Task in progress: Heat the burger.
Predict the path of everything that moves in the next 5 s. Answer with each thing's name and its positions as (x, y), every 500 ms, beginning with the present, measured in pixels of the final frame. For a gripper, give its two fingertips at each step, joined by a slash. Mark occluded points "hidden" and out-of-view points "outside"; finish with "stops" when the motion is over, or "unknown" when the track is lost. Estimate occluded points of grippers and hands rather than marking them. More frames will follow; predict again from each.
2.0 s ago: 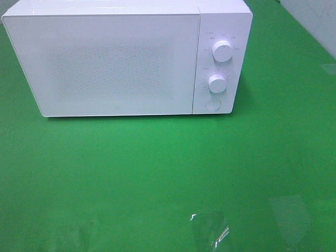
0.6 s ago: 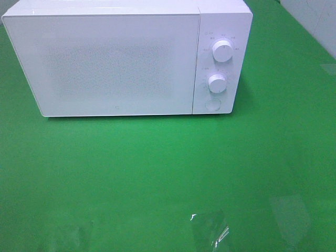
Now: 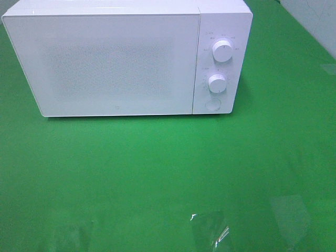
black robot gripper: outside outside outside outside outside (235, 113)/(239, 111) (216, 101)/(220, 100) (226, 118)/(225, 122) (225, 120)/(225, 124) (221, 123)/(222, 128) (217, 123)/(217, 128)

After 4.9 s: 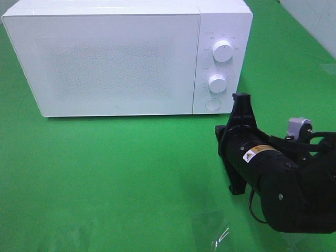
white microwave door: (105, 65) (105, 65) (105, 65) (105, 65) (105, 65) (105, 65) (94, 81) (84, 98) (65, 113) (62, 115) (61, 116)
black robot gripper: (216, 127)/(216, 132) (222, 109)/(222, 113) (213, 106)/(213, 110) (214, 103)/(214, 107) (211, 101)/(211, 105) (211, 101)/(211, 104) (210, 101)/(210, 104) (209, 101)/(209, 104) (208, 101)/(208, 104) (210, 99)/(210, 103) (206, 101)/(206, 105)

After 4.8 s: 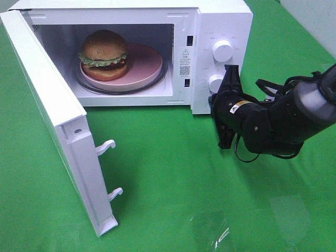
black robot gripper: (212, 98)/(212, 102) (197, 106)/(198, 109) (204, 121)/(206, 124) (223, 138)/(226, 144) (229, 134)/(232, 148) (226, 116)/(229, 141) (223, 98)/(226, 134) (211, 85)/(214, 129) (192, 78)/(196, 124) (169, 73)/(174, 115) (151, 72)/(156, 111)

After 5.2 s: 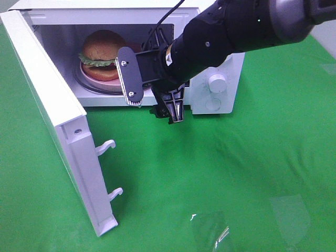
burger with lettuce: (104, 56) (104, 56) (104, 56) (104, 56) (104, 56) (112, 56) (116, 56) (113, 59) (110, 59) (107, 63) (106, 72)
pink plate: (121, 67) (121, 67) (121, 67) (121, 67) (121, 67) (129, 68) (132, 68) (130, 70) (128, 70) (126, 72) (128, 80)
black robot gripper: (145, 74)/(150, 111) (135, 72)/(140, 107) (132, 68)/(135, 100) (127, 66)/(130, 96) (125, 72)/(128, 94) (124, 82)/(125, 91) (124, 85)/(124, 90) (123, 87)/(124, 92) (128, 90)/(129, 95) (135, 95)/(136, 101) (145, 107)/(148, 112)

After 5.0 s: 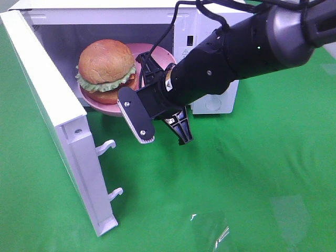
burger with lettuce: (106, 72) (122, 85) (145, 94) (167, 114) (189, 125) (220, 123) (281, 116) (317, 112) hidden hidden hidden
pink plate: (128, 80) (144, 92) (169, 103) (194, 124) (219, 137) (249, 137) (302, 134) (334, 131) hidden hidden hidden
black robot gripper: (145, 107)/(148, 112) (161, 122)/(163, 128) (186, 138)/(188, 144) (211, 164)/(214, 171) (235, 180)/(240, 188) (254, 182)/(260, 190) outside outside outside outside outside

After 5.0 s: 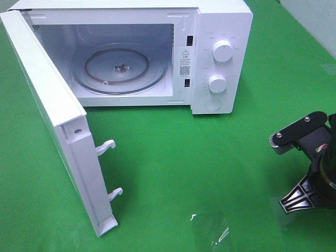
black robot gripper: outside (318, 178)/(314, 186) (325, 177)/(311, 192) (332, 176)/(308, 197) outside outside outside outside outside outside outside

